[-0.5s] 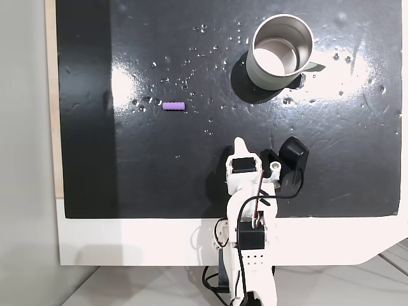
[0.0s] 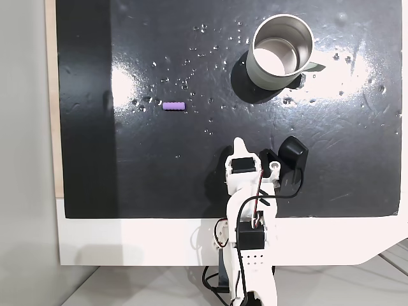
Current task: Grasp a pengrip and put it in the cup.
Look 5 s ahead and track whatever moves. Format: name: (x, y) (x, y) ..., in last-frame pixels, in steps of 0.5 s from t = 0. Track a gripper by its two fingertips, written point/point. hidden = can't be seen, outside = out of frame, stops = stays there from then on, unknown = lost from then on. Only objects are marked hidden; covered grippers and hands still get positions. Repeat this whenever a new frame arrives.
gripper: (243, 139)/(243, 139) (232, 141)/(232, 141) (218, 127)/(218, 127) (185, 104)/(185, 102) (175, 96)/(174, 78) (174, 111)/(172, 95) (176, 114)/(175, 98) (175, 110)/(175, 107) (178, 111)/(178, 110) (216, 90)/(216, 88) (281, 78)/(281, 77)

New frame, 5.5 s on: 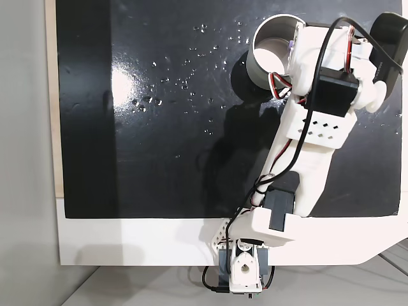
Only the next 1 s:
purple pen grip: (303, 47) (304, 37) hidden
gripper: (303, 45)/(303, 44) (307, 29)/(308, 27) (301, 37)/(307, 13)

